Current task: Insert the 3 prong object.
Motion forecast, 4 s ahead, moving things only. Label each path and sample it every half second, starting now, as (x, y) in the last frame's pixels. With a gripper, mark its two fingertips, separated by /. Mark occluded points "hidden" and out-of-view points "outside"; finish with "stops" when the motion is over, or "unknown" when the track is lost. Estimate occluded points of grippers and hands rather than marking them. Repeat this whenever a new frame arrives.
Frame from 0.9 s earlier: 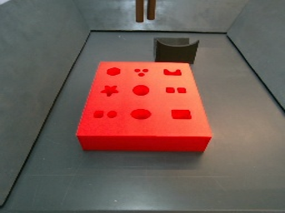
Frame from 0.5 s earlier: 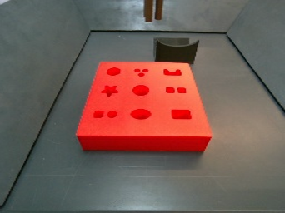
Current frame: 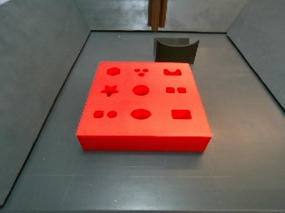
brown three-prong peg: (158, 7) (156, 20) (154, 32) (146, 40) (144, 46) (143, 51) (143, 55) (143, 59) (143, 62)
robot gripper: outside outside (147, 29)/(166, 24) (139, 38)/(158, 34) (138, 45)/(156, 40) (137, 49)/(155, 45) (137, 54)/(155, 49) (137, 58)/(155, 53) (137, 62)/(155, 57)

